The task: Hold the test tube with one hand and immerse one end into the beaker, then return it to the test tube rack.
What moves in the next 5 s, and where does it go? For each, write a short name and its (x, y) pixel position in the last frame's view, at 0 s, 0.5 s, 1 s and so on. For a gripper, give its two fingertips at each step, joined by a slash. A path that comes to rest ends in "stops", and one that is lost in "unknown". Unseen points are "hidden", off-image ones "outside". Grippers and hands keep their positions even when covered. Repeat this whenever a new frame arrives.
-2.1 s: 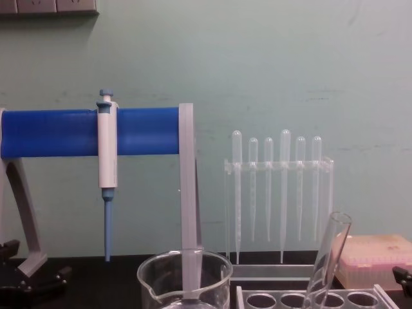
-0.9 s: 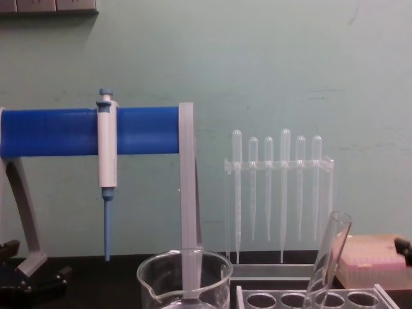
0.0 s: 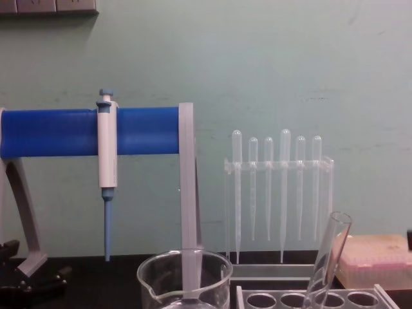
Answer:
glass test tube: (316, 292) (316, 292) (316, 292) (316, 292) (316, 292) (317, 291) (320, 288) (320, 271) (319, 250) (315, 214) (317, 190)
robot's right gripper: outside (385, 263)/(396, 239) (367, 276)/(369, 246) (329, 262)/(336, 234) (307, 265)/(318, 236) (307, 261)/(316, 237) (312, 253)/(315, 243) (313, 247)/(315, 240) (311, 205)/(312, 199) (300, 161)/(300, 156) (300, 140)/(301, 135)

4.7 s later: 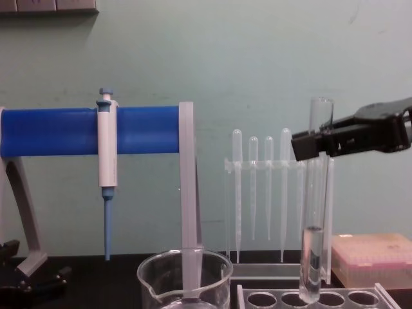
glass test tube: (315, 201) (317, 183) stops
robot's right gripper: (299, 152)/(300, 147) (301, 134)/(302, 129) stops

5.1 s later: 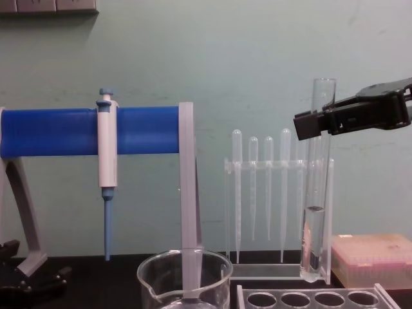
glass test tube: (317, 181) (308, 172) (299, 162) (264, 139) (223, 144) (203, 192) (195, 241) (193, 270) (193, 276) (192, 282) (193, 282)
robot's right gripper: (302, 132)/(302, 127) (302, 132)/(302, 127) (295, 122)/(296, 118) (246, 85)/(247, 82) (202, 88)/(204, 86) (185, 149)/(188, 143) (178, 206)/(181, 198) (176, 235)/(179, 225) (177, 246)/(181, 235) (174, 249)/(178, 238) (175, 249)/(179, 238)

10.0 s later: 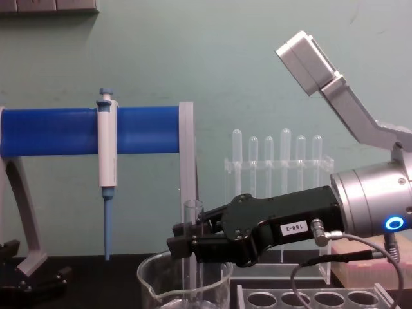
glass test tube: (193, 281) (193, 281) (193, 281) (193, 281) (193, 281) (193, 281) (192, 253) (210, 196) (260, 156) (302, 166) (325, 210)
robot's right gripper: (175, 248)/(179, 238) (175, 248)/(179, 238) (175, 248)/(179, 237) (175, 248)/(179, 238) (175, 248)/(179, 238) (175, 248)/(179, 237) (172, 225)/(176, 214) (181, 124)/(185, 116) (237, 79)/(240, 71) (297, 126)/(299, 116) (309, 174)/(311, 162)

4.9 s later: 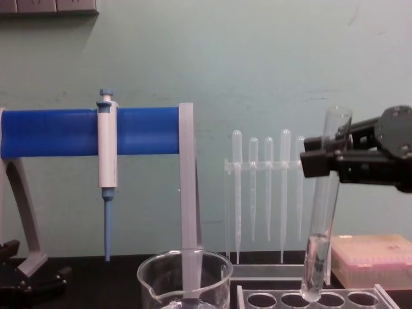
glass test tube: (324, 206) (325, 226) (325, 244) (322, 265) (320, 282) (320, 292) (316, 292) stops
robot's right gripper: (309, 168)/(311, 156) (310, 185)/(313, 174) (315, 196)/(318, 185) (315, 227)/(318, 216) (311, 249)/(314, 236) (312, 264)/(316, 251) (309, 269)/(315, 246) (315, 180)/(338, 145) (379, 140)/outside (410, 213)/outside (408, 228)/outside

